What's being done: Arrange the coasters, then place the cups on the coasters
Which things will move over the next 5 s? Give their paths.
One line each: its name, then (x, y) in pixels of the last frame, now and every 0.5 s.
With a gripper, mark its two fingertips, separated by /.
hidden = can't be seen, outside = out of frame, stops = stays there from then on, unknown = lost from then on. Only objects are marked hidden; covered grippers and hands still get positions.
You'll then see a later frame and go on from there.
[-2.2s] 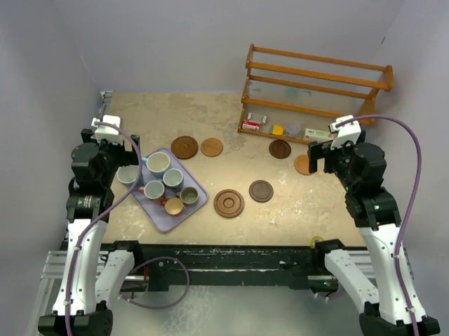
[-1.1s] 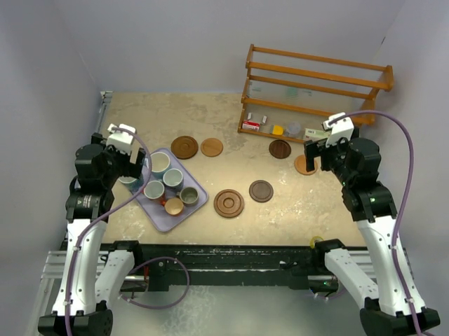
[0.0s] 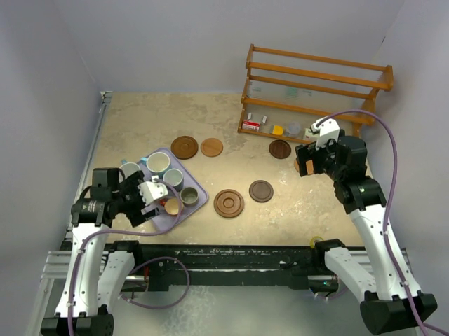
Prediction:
robot's left gripper: (141, 189)/(151, 213) (149, 205)/(148, 228) (157, 212)/(152, 227) (154, 219)/(152, 225) (150, 218)/(148, 220) (141, 207)/(140, 209) (136, 200)/(135, 202) (138, 202)/(133, 213) (149, 211)/(142, 228) (147, 206)/(145, 227) (144, 201)/(147, 221)
robot's right gripper: (298, 158)/(324, 147) (297, 159)/(322, 148) (297, 159)/(323, 148) (297, 160)/(322, 149) (296, 161)/(321, 149) (295, 163)/(320, 152) (294, 163)/(318, 152) (293, 164)/(317, 153) (287, 168)/(309, 154) (249, 192)/(258, 169) (232, 199)/(233, 174)

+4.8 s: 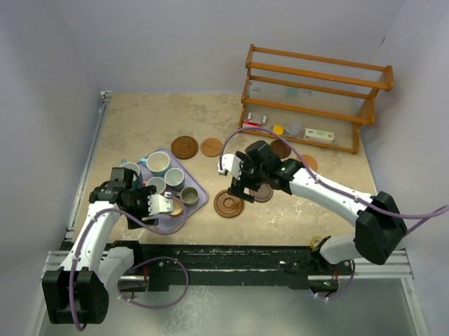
lavender tray: (166, 190) (166, 190) (166, 190) (166, 190) (166, 190) (161, 185) (157, 180) (153, 174) stops
large light blue mug: (158, 164) (158, 164) (158, 164) (158, 164) (158, 164) (155, 159) (153, 153) (152, 148) hidden hidden (152, 148)
reddish mug with white inside: (155, 188) (155, 188) (155, 188) (155, 188) (155, 188) (151, 182) (146, 176) (142, 170) (141, 169) hidden hidden
grey-blue cup: (174, 178) (174, 178) (174, 178) (174, 178) (174, 178) (170, 175) (165, 171) (160, 166) stops
olive green cup: (189, 196) hidden hidden hidden (188, 196) (181, 193) (173, 190) (166, 187) stops
small orange cup: (173, 207) (173, 207) (173, 207) (172, 207) (171, 208) (164, 204) (156, 199) (148, 194) stops
robot's left gripper: (145, 202)/(146, 223) (142, 200)/(147, 220) (136, 201)/(144, 220) (131, 199)/(141, 218) (123, 185)/(138, 201) (112, 168)/(132, 179) (105, 155)/(127, 163) (119, 147)/(139, 156) (164, 143)/(178, 158) (193, 145)/(204, 158) (189, 144)/(202, 153)
robot's right gripper: (238, 195)/(242, 170) (224, 204)/(222, 180) (207, 213)/(202, 193) (202, 209)/(200, 199) (200, 207)/(199, 204) (186, 204)/(187, 201) (177, 201)/(179, 195) (192, 181)/(196, 167) (250, 173)/(257, 161) (273, 173)/(283, 161) (275, 176)/(286, 165)

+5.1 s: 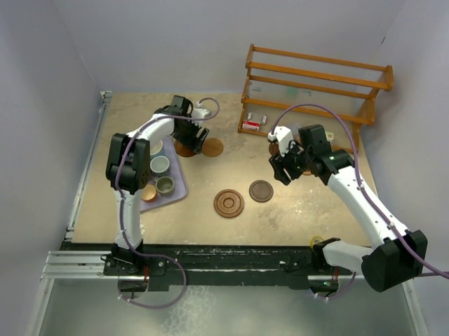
large brown wooden coaster: (187, 146) (206, 155) (222, 164) hidden (223, 165) (223, 165) (223, 165) (223, 165) (222, 166) stops
large brown wooden coaster: (229, 203) (229, 203) (229, 203) (229, 203) (227, 203) (218, 193) stops
small light wooden coaster: (212, 147) (229, 149) (243, 150) (243, 150) (243, 150) (243, 150) (243, 150) (243, 151) (243, 154) (244, 162) (245, 164)
robot's left gripper: (189, 144)/(201, 152) (208, 152)/(216, 159) (226, 166)/(234, 176) (227, 182)/(231, 199) (222, 181)/(226, 198) (212, 171)/(218, 187) (211, 166)/(217, 184) (203, 164)/(210, 182) (200, 163)/(207, 181) stops
robot's right gripper: (275, 176)/(286, 165) (277, 177)/(288, 166) (280, 176)/(291, 166) (276, 177)/(288, 167) (272, 178)/(286, 166) (268, 173)/(282, 163) (254, 161)/(266, 152) (245, 154)/(251, 148) (249, 157)/(253, 154) (251, 165)/(255, 161) (259, 161)/(264, 156)

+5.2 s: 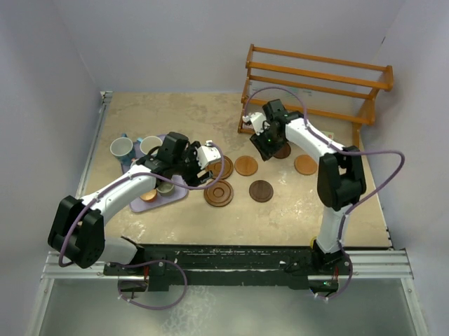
small dark wooden coaster: (261, 191) (261, 191) (261, 191) (255, 192) (250, 193) stops
robot's left gripper: (198, 162)/(206, 181) (196, 158)/(204, 177) (193, 156)/(202, 174) (190, 155)/(199, 174) (188, 154)/(198, 173) stops
robot's right gripper: (263, 160)/(270, 153) (261, 190)/(268, 180) (253, 194)/(258, 185) (244, 194)/(248, 186) (243, 194)/(247, 184) (250, 184)/(256, 172) (261, 203)/(266, 189) (260, 200)/(263, 188) (262, 197)/(266, 185) (272, 163)/(279, 153) (269, 158)/(275, 151)

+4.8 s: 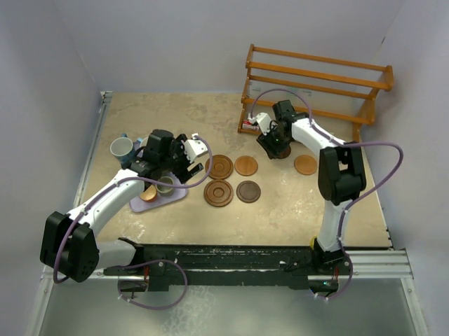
small dark wooden coaster: (280, 149) (280, 149) (280, 150) (282, 162) (278, 167) stops
robot's right gripper: (270, 158)/(277, 149) (269, 158)/(274, 153) (272, 159)/(275, 156) (272, 170)/(274, 167) (266, 172)/(268, 169) (264, 172)/(266, 168) (265, 169)/(271, 161) (290, 163)/(300, 153) (295, 170)/(303, 163) (297, 169)/(300, 166) (299, 173)/(301, 171)

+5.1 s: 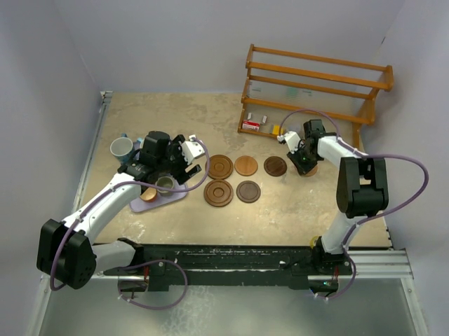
small light wooden coaster: (307, 167) (300, 180) (289, 193) (287, 194) (287, 194) (285, 193) (281, 192) stops
robot's left gripper: (185, 153)/(195, 172) (183, 157)/(193, 175) (178, 155)/(189, 173) (177, 155)/(188, 173) (176, 155)/(188, 172) (176, 155)/(187, 172) (176, 154)/(187, 172) (176, 154)/(187, 172) (168, 146)/(182, 163) (143, 130)/(157, 144) (143, 128)/(151, 140)
robot's right gripper: (299, 174)/(301, 172) (292, 187)/(293, 184) (279, 201)/(281, 198) (291, 201)/(296, 189) (298, 208)/(304, 192) (292, 206)/(297, 192) (288, 201)/(292, 189) (286, 202)/(291, 188) (282, 185)/(291, 170) stops

